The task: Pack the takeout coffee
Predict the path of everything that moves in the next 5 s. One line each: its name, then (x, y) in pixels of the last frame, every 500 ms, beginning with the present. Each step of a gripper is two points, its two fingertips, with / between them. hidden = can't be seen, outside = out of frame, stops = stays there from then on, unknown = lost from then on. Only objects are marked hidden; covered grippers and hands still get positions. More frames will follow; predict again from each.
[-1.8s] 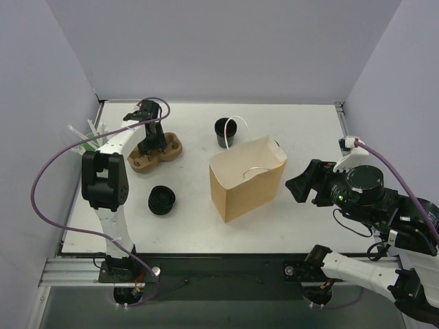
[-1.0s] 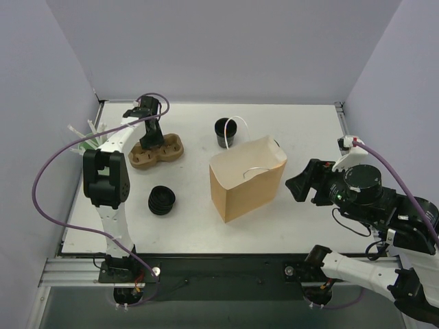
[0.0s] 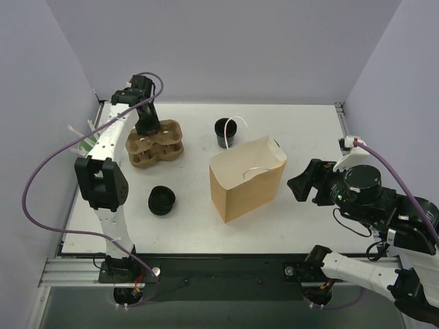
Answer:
brown pulp cup carrier: (154, 138) (193, 115) (224, 131) (244, 140) (241, 137) (245, 147) (243, 156) (244, 161) (245, 165) (243, 163) (240, 161)
robot's left gripper: (148, 135)/(156, 133) (181, 111)/(190, 107) (211, 131)/(219, 126) (232, 139)/(240, 135) (229, 137)/(238, 133) (233, 144)/(242, 141) (232, 153)/(241, 151) (236, 160)/(246, 158) (238, 159)/(247, 158) (237, 159)/(246, 157) (234, 156)/(243, 155)
robot's right gripper: (290, 181)/(312, 181) (293, 162)/(321, 162) (286, 141)/(306, 147) (279, 147)/(288, 151) (281, 161)/(283, 162) (279, 170)/(283, 172) (279, 166)/(298, 178) (293, 174)/(316, 186) (295, 178)/(320, 189) (293, 172)/(318, 182) (290, 172)/(315, 181)

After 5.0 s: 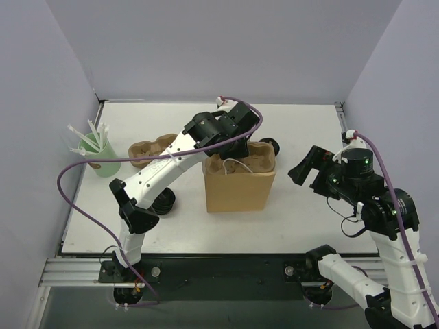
brown pulp cup carrier: (240, 160) (235, 156) (231, 155) (226, 158) (223, 165) (221, 167) (220, 168) (220, 169) (220, 169) (224, 172) hidden
brown paper bag with white handles: (239, 176) (234, 172) (230, 171) (226, 171) (222, 172) (221, 172) (221, 172) (221, 172) (221, 172) (224, 165) (223, 167)
robot's left gripper: (233, 156)/(242, 154) (226, 149)/(234, 148) (221, 150)/(228, 149) (219, 163)/(226, 163) (217, 168)/(225, 168) (210, 172)/(227, 172) (216, 160)/(240, 159) (207, 138)/(232, 135) (161, 150)/(178, 149) (180, 159)/(180, 159) (175, 149)/(185, 148)
robot's right gripper: (290, 172)/(315, 181) (287, 170)/(312, 179) (273, 151)/(296, 161) (270, 151)/(293, 159) (272, 154)/(295, 162) (273, 154)/(296, 162) (277, 155)/(300, 162) (271, 151)/(292, 157) (251, 150)/(268, 152) (256, 145)/(258, 145) (255, 150)/(258, 150)

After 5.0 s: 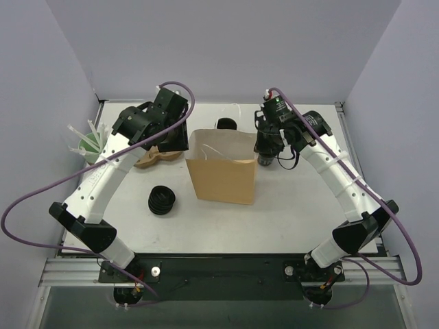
brown pulp cup carrier: hidden hidden hidden hidden hidden (219, 186) (214, 179) (213, 178) (215, 182) (217, 186) (217, 187)
brown paper bag with white handles: (223, 167) (223, 168) (221, 161) (218, 174) (217, 180) (220, 180) (215, 182) (216, 177) (219, 174) stops
robot's left gripper: (175, 149)/(185, 148) (181, 150)/(191, 150) (188, 144)/(188, 144) (177, 152)/(190, 151) (175, 155)/(188, 154) (187, 157)/(187, 157) (189, 156)/(189, 156) (184, 158)/(184, 158) (183, 166)/(183, 166) (185, 169)/(185, 169) (185, 170)/(185, 170)
robot's right gripper: (255, 150)/(258, 150) (256, 154)/(259, 154) (256, 151)/(258, 151) (253, 148)/(266, 150) (274, 125)/(299, 133) (277, 127)/(306, 132) (269, 139)/(295, 141) (267, 141)/(293, 142) (261, 147)/(284, 147) (259, 145)/(281, 144) (260, 146)/(279, 145)

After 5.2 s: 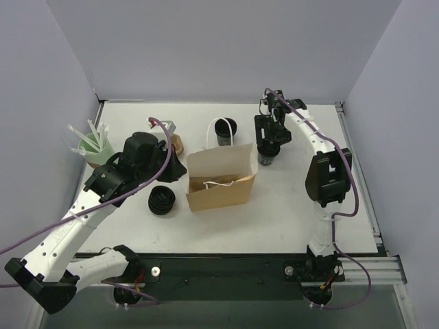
brown pulp cup carrier: (217, 187) (223, 184) (228, 182) (230, 182) (231, 182) (233, 182) hidden hidden hidden hidden hidden
brown paper bag with white handles: (221, 178) (226, 177) (231, 177) (232, 177) (234, 178) (236, 179) (238, 180) (236, 182) (230, 169) stops
black coffee cup with lid: (268, 151) (267, 139) (267, 131) hidden hidden hidden hidden hidden hidden hidden hidden
robot's left gripper: (185, 170)/(185, 170) (190, 168)/(190, 168) (200, 163)/(200, 163) (206, 162)/(206, 162) (206, 162)/(206, 162) (203, 161)/(203, 161) (205, 170)/(205, 170) (204, 172)/(204, 172) (200, 162)/(200, 162) (199, 167)/(199, 167) (200, 170)/(200, 170)
robot's right gripper: (260, 146)/(278, 145) (269, 132)/(289, 131) (269, 135)/(291, 125) (245, 174)/(260, 152) (228, 176)/(243, 150) (227, 187)/(239, 163) (236, 193)/(244, 170) (241, 196)/(247, 174) (238, 184)/(244, 162) (241, 180)/(245, 160) (235, 178)/(236, 157)

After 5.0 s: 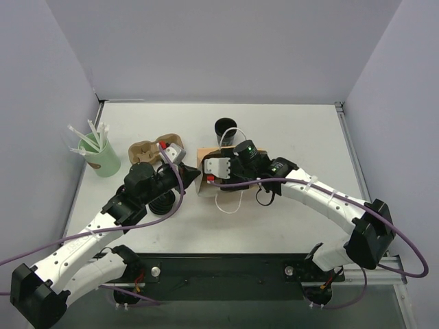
robot's left gripper: (200, 170)/(200, 170) (200, 171)/(200, 171) (200, 171)/(200, 171) (201, 172)/(201, 172) (201, 174)/(201, 174) (200, 173)/(200, 173) (200, 173)/(200, 173) (200, 172)/(200, 172) (200, 167)/(200, 167) (201, 162)/(201, 162) (201, 161)/(201, 161)
robot's right gripper: (234, 177)/(234, 157) (238, 175)/(236, 155) (240, 176)/(237, 156) (239, 173)/(236, 154) (236, 172)/(233, 153) (234, 170)/(233, 152) (234, 168)/(234, 150) (234, 170)/(234, 148) (237, 172)/(236, 150) (242, 178)/(242, 156) (243, 183)/(243, 161)

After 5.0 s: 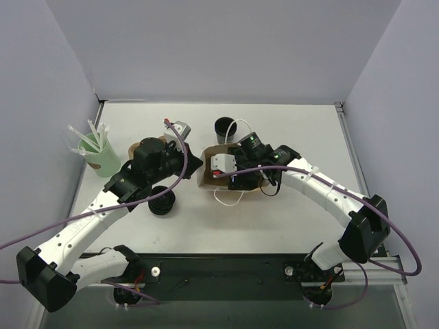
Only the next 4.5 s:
brown paper bag with white handles: (233, 169) (233, 167) (232, 165) (230, 161) stops
white wrapped straw: (97, 138) (97, 138) (97, 138) (97, 138) hidden hidden hidden hidden hidden (95, 115)
robot's left gripper: (202, 161)/(202, 161) (201, 159)/(201, 159) (202, 155)/(202, 155) (189, 139)/(208, 142) (151, 118)/(175, 117) (101, 125)/(121, 120) (97, 129)/(110, 126) (95, 127)/(104, 125) (94, 120)/(94, 120) (85, 101)/(85, 101)
robot's right gripper: (243, 183)/(242, 161) (241, 178)/(242, 158) (240, 163)/(243, 148) (240, 139)/(251, 124) (257, 142)/(288, 133) (259, 175)/(284, 170) (259, 177)/(283, 170) (253, 175)/(278, 168) (250, 173)/(276, 165) (253, 173)/(278, 164)

